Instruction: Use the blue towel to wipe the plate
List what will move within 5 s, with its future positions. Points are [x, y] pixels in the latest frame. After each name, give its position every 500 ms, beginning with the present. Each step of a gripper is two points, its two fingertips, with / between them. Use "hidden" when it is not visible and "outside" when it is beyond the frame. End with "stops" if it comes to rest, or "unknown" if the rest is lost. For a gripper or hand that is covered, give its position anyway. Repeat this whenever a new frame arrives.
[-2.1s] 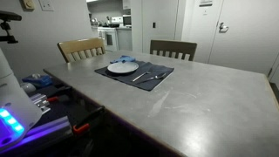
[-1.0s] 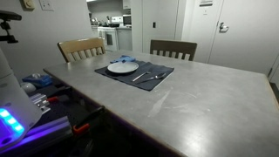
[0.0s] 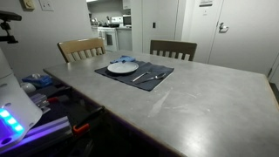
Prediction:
gripper: outside [146, 1]/[129, 2] [141, 15]/[127, 14] [141, 17]/[127, 16] [136, 28]/[123, 27] [135, 36]/[122, 34] [135, 36]/[123, 34] [134, 38]/[122, 36] [132, 45]/[121, 43] [130, 52]/[119, 51] [129, 55]/[118, 55]

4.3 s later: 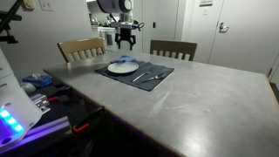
gripper: [131, 50]/[120, 48] [129, 55]/[118, 54] [128, 56]/[118, 55] [128, 56]/[118, 56] [128, 57]/[118, 56] [128, 58]/[119, 57] [128, 59]/[119, 58] [127, 60]/[121, 59] [125, 60]/[124, 60] [125, 58]/[125, 58] [125, 53]/[124, 53]

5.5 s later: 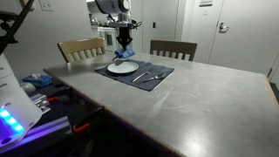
blue towel: [124, 54] [120, 56] [120, 61] [123, 65] [124, 67] [122, 68] [121, 69] [120, 68] [119, 67] [120, 66] [123, 67]
gripper: [125, 50]/[124, 50] [121, 52]/[120, 52] [121, 57]/[121, 57] [125, 63]/[124, 62] [129, 67]/[129, 66] [130, 69]/[129, 69] [122, 70]/[121, 70] [118, 67]/[117, 67] [116, 64]/[115, 64] [123, 65]/[122, 65] [131, 64]/[131, 64]

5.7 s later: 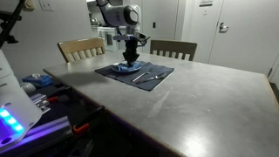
blue towel: [128, 67] [126, 66] [124, 66] [124, 66] [127, 67] [122, 68] [122, 67] [125, 66] [125, 68] [122, 69] [122, 68]
gripper: [130, 68]/[130, 68] [124, 68]/[124, 68] [120, 66]/[120, 66] [127, 65]/[127, 65] [130, 67]/[130, 67] [123, 69]/[123, 69] [123, 67]/[122, 67] [128, 66]/[127, 66] [128, 69]/[127, 69] [124, 70]/[123, 69] [124, 68]/[123, 68]

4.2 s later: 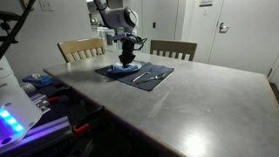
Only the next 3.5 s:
blue towel: [123, 69] [121, 68] [122, 67] [125, 59] [124, 53] [126, 54] [127, 57] [127, 58]
gripper: [126, 70]/[125, 70] [123, 69]/[123, 69] [125, 67]/[124, 67] [127, 55]/[127, 55] [124, 48]/[124, 48] [126, 50]/[125, 50] [127, 55]/[127, 55] [128, 57]/[126, 57]

